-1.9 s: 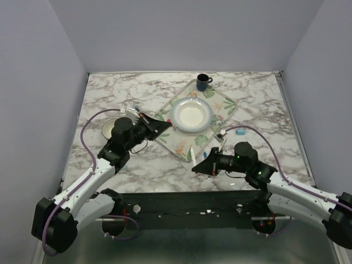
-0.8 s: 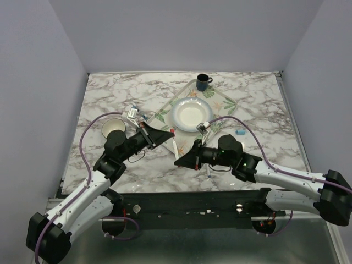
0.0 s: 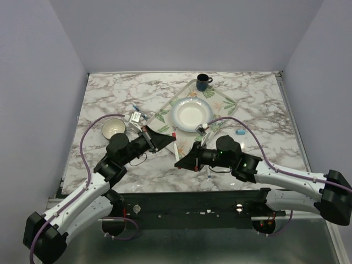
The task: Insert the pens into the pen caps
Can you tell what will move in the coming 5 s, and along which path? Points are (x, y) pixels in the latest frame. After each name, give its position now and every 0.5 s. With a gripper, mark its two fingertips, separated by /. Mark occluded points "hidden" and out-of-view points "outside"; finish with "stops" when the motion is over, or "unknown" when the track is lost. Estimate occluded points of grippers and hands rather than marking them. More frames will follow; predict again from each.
red pen cap: (174, 135) (176, 137) (177, 132) (179, 135) (180, 140) (179, 140) (178, 140) (176, 138) (173, 135) (171, 131) (171, 128)
white marker with red tip: (177, 153) (179, 153) (180, 147) (183, 151) (183, 155) (182, 154) (181, 154) (180, 153) (177, 150) (176, 145) (177, 141)
robot's left gripper: (175, 137)/(175, 137) (177, 140)/(177, 140) (178, 145)/(181, 145) (177, 133)/(182, 137) (180, 130)/(184, 134) (177, 129)/(181, 133) (178, 130)/(179, 131) (177, 130)/(177, 130) (174, 127)/(174, 127) (172, 124)/(172, 124) (172, 121)/(172, 121)
robot's right gripper: (176, 163)/(176, 163) (179, 161)/(179, 161) (179, 157)/(179, 157) (182, 161)/(182, 161) (183, 163)/(183, 163) (181, 163)/(181, 163) (180, 163)/(180, 163) (180, 160)/(180, 160) (178, 157)/(178, 157) (178, 152)/(178, 152) (180, 147)/(180, 147)

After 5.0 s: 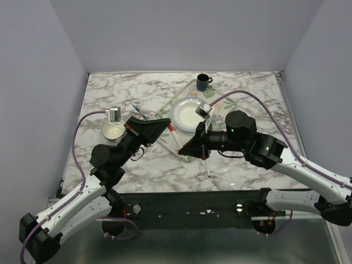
red pen cap: (171, 128) (172, 125) (178, 113) (199, 108) (208, 138) (214, 154) stops
white marker with red tip: (177, 141) (178, 140) (182, 127) (198, 122) (208, 151) (215, 165) stops
robot's left gripper: (172, 121)/(172, 121) (174, 119)/(174, 119) (175, 117)/(175, 117) (186, 136)/(191, 141) (146, 125)/(165, 133) (130, 129)/(150, 136) (130, 129)/(150, 136) (131, 129)/(151, 135) (135, 133)/(155, 128) (122, 153)/(130, 137) (123, 171)/(126, 159)
robot's right gripper: (180, 147)/(180, 147) (180, 146)/(180, 146) (180, 144)/(180, 144) (194, 129)/(194, 129) (209, 164)/(209, 164) (214, 173)/(215, 173) (213, 173)/(216, 173) (216, 171)/(219, 171) (214, 165)/(222, 165) (214, 165)/(227, 163) (215, 165)/(227, 163)

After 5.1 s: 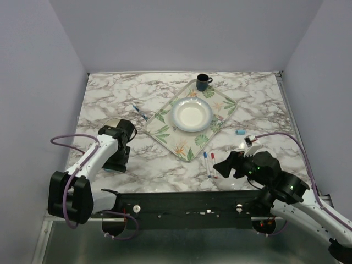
light blue highlighter: (115, 168) (115, 168) (115, 167) (117, 161) (129, 137) (163, 137) (165, 141) (168, 142) (169, 145) (169, 144) (163, 132)
robot's left gripper: (123, 171)/(125, 159) (120, 172)/(122, 162) (120, 170)/(121, 164) (119, 161)/(119, 161) (134, 140)/(134, 140) (165, 144)/(165, 144) (167, 145)/(167, 145) (168, 143)/(172, 147) (173, 149)/(174, 151) (175, 151)/(175, 153) (164, 133)/(165, 135)
robot's right gripper: (215, 165)/(227, 163) (215, 165)/(227, 163) (214, 166)/(226, 164) (211, 166)/(223, 164) (193, 146)/(204, 145) (165, 132)/(173, 131) (163, 135)/(164, 135) (166, 137)/(166, 137) (167, 139)/(167, 139) (166, 144)/(169, 136) (184, 126)/(198, 128)

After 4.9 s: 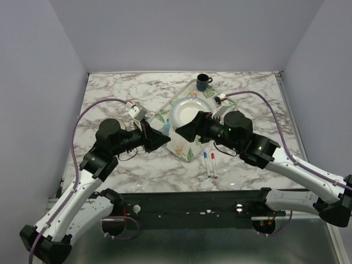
light blue highlighter: (166, 133) (150, 129) (147, 129) (148, 130) (148, 130) (148, 130) (148, 130) (151, 132) (161, 140) (170, 148) (169, 150)
light blue highlighter cap: hidden hidden (240, 132) (240, 132) (240, 133) (242, 135) (242, 138) (241, 129) (216, 120) (181, 119) (172, 128)
robot's left gripper: (168, 136)/(170, 137) (151, 132)/(153, 133) (150, 133)/(152, 135) (150, 134)/(153, 135) (151, 134)/(153, 135) (150, 134)/(152, 135) (150, 134)/(153, 135) (153, 136)/(155, 137) (170, 147)/(171, 148) (174, 152)/(174, 154) (174, 154)/(174, 156)
robot's right gripper: (177, 129)/(190, 128) (222, 115)/(231, 127) (245, 120)/(249, 133) (243, 126)/(246, 137) (242, 131)/(244, 139) (244, 135)/(245, 138) (243, 136)/(245, 139) (244, 125)/(246, 127) (208, 118)/(210, 118) (179, 117)/(179, 115) (170, 127)/(169, 124)

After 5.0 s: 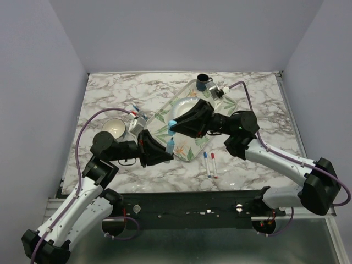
light blue highlighter: (169, 150) (169, 150) (167, 151) (169, 150) (170, 148) (169, 147) (168, 150) (171, 156) (172, 156) (168, 155) (156, 156)
light blue highlighter cap: (172, 128) (172, 134) (169, 139) (171, 139) (172, 137) (170, 136) (170, 140) (173, 146) (176, 148) (171, 146) (155, 145)
robot's left gripper: (174, 154)/(174, 156) (173, 154)/(173, 157) (172, 155)/(172, 158) (174, 155)/(174, 157) (174, 151)/(174, 153) (173, 150)/(173, 153) (173, 153)/(173, 155) (174, 160)/(174, 162) (175, 160)/(175, 162) (171, 146)/(172, 147) (158, 159)/(159, 159)
robot's right gripper: (170, 127)/(169, 124) (170, 134)/(168, 131) (168, 139)/(166, 136) (171, 143)/(170, 139) (174, 143)/(172, 130) (163, 132)/(165, 124) (161, 136)/(162, 134) (165, 145)/(166, 142) (166, 147)/(166, 145) (178, 151)/(185, 143) (204, 150)/(216, 146)

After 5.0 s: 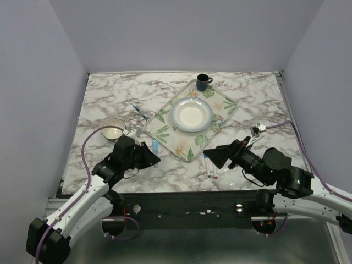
light blue highlighter: (156, 156) (152, 167) (157, 166) stops
light blue highlighter cap: (155, 145) (151, 158) (155, 157) stops
robot's left gripper: (158, 159)/(159, 159) (154, 171)/(156, 170) (150, 167)/(159, 163) (130, 138)/(147, 135) (104, 141)/(122, 136) (103, 142)/(121, 136) (103, 142)/(121, 137) (103, 142)/(121, 137) (112, 133)/(131, 127) (127, 98)/(141, 88) (131, 109)/(140, 102)
robot's right gripper: (204, 150)/(216, 146) (199, 153)/(213, 151) (193, 158)/(208, 157) (181, 178)/(191, 169) (173, 180)/(178, 170) (175, 182)/(180, 174) (178, 177)/(179, 175) (177, 178)/(179, 176) (182, 176)/(182, 176) (187, 161)/(187, 161) (193, 160)/(193, 160)

